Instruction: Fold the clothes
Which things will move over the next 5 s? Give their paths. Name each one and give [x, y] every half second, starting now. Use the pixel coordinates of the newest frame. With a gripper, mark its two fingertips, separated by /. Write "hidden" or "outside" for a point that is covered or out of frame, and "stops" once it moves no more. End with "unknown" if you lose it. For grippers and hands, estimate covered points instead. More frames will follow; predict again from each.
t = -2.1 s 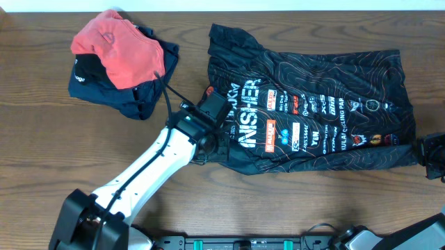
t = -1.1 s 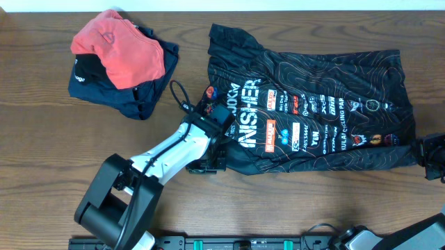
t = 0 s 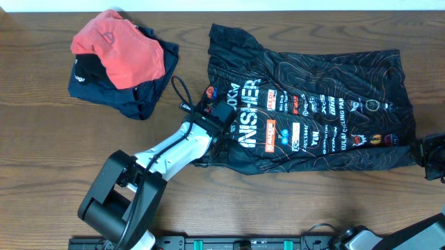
robot's left gripper: [208, 161]/[217, 162] [207, 166]/[208, 166] [211, 156]/[212, 156] [203, 137]/[225, 140] [196, 154]/[215, 157] [205, 155]/[219, 159] [205, 167]/[206, 167] [223, 148]/[224, 148] [223, 164]/[223, 165] [215, 136]/[215, 136] [188, 154]/[209, 160]

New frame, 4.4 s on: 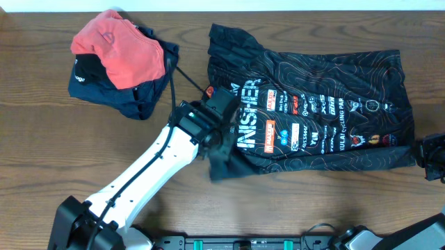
robot's left gripper: [218, 147]/[219, 147] [185, 148]/[206, 154] [209, 173]/[226, 177] [217, 179]/[218, 179] [222, 172]/[223, 172] [223, 167]/[224, 167] [222, 168]/[223, 168] [221, 168]/[222, 169] [221, 168]/[222, 168] [221, 171]/[222, 171] [222, 172]/[223, 172]
robot's right gripper: [414, 145]/[414, 145] [414, 145]/[414, 145] [414, 145]/[414, 145] [413, 145]/[414, 146] [401, 160]/[404, 170] [399, 158]/[401, 162] [403, 157]/[404, 161] [401, 152]/[402, 156] [399, 151]/[400, 157] [412, 154]/[412, 154] [432, 155]/[432, 155]

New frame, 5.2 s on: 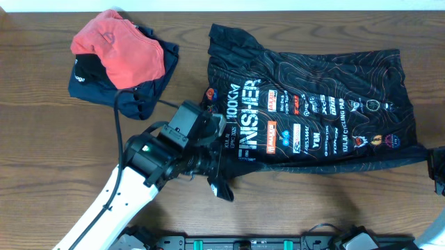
robot's left gripper: [224, 162]/[225, 162] [228, 117]/[239, 121] [206, 131]/[227, 138] [218, 150]/[232, 156] [225, 146]/[236, 153] [225, 147]/[226, 148] [218, 136]/[218, 137] [207, 116]/[207, 116] [194, 89]/[194, 89] [196, 82]/[197, 82] [170, 99]/[197, 106]
robot's right gripper: [432, 157]/[432, 157] [420, 145]/[420, 145] [418, 147]/[418, 147] [418, 147]/[418, 147] [418, 147]/[418, 147] [418, 147]/[418, 147] [418, 147]/[418, 147] [424, 135]/[424, 135] [426, 132]/[426, 132] [429, 131]/[429, 132] [426, 119]/[431, 144]

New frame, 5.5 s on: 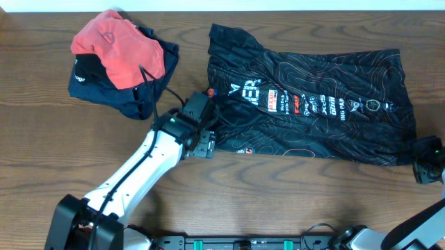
dark printed T-shirt: [302, 103] [302, 103] [302, 103] [302, 103] [302, 103] [302, 103] [302, 103] [300, 104] [299, 104] [298, 110] [299, 117]
robot's left gripper: [176, 141]/[206, 147] [187, 147]/[200, 150] [178, 143]/[178, 143] [172, 149]/[182, 149] [177, 151]/[195, 151] [177, 145]/[199, 146] [191, 145]/[206, 148] [189, 147]/[189, 147] [188, 149]/[188, 149] [182, 154]/[183, 154] [178, 160]/[191, 164]
robot's right gripper: [409, 145]/[415, 166] [399, 154]/[405, 174] [398, 157]/[403, 174] [403, 161]/[407, 172] [410, 167]/[410, 168] [437, 171]/[437, 171] [424, 158]/[427, 173] [413, 161]/[416, 175] [409, 165]/[409, 165] [443, 156]/[443, 156] [443, 164]/[444, 170]

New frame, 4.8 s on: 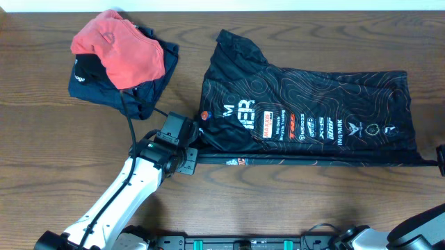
dark printed T-shirt: [299, 115] [298, 122] [298, 124] [298, 124] [298, 124] [298, 124] [298, 124] [298, 124] [297, 126] [294, 128] [293, 128]
robot's left gripper: [184, 158]/[185, 158] [169, 162]/[197, 169] [190, 77]/[223, 84] [218, 35]/[241, 39] [218, 37]/[239, 38] [222, 50]/[241, 50] [228, 46]/[242, 47] [236, 50]/[238, 51] [229, 44]/[230, 44] [224, 43]/[225, 43] [225, 48]/[226, 49]
robot's right gripper: [442, 165]/[442, 165] outside [419, 80]/[428, 92] [409, 79]/[418, 91] [407, 86]/[416, 97] [406, 91]/[415, 101] [406, 94]/[414, 104] [404, 98]/[412, 107] [412, 88]/[421, 97] [415, 75]/[425, 84] [370, 68]/[381, 77]

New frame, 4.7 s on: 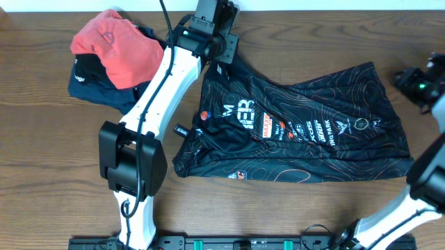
dark printed T-shirt: [293, 128] [294, 127] [295, 126] [296, 127] [297, 137] [296, 144] stops
robot's left gripper: [226, 44]/[227, 44] [225, 50]/[226, 50] [224, 52]/[225, 52] [225, 58]/[226, 58] [227, 93]/[228, 93] [217, 119]/[227, 124] [213, 97]/[232, 106] [221, 110]/[236, 118] [234, 116]/[238, 118] [230, 116]/[230, 116] [214, 118]/[215, 119]
robot's right gripper: [393, 74]/[402, 83] [364, 64]/[376, 72] [367, 71]/[367, 71] [416, 67]/[416, 67] [426, 92]/[426, 92] [430, 107]/[430, 107] stops

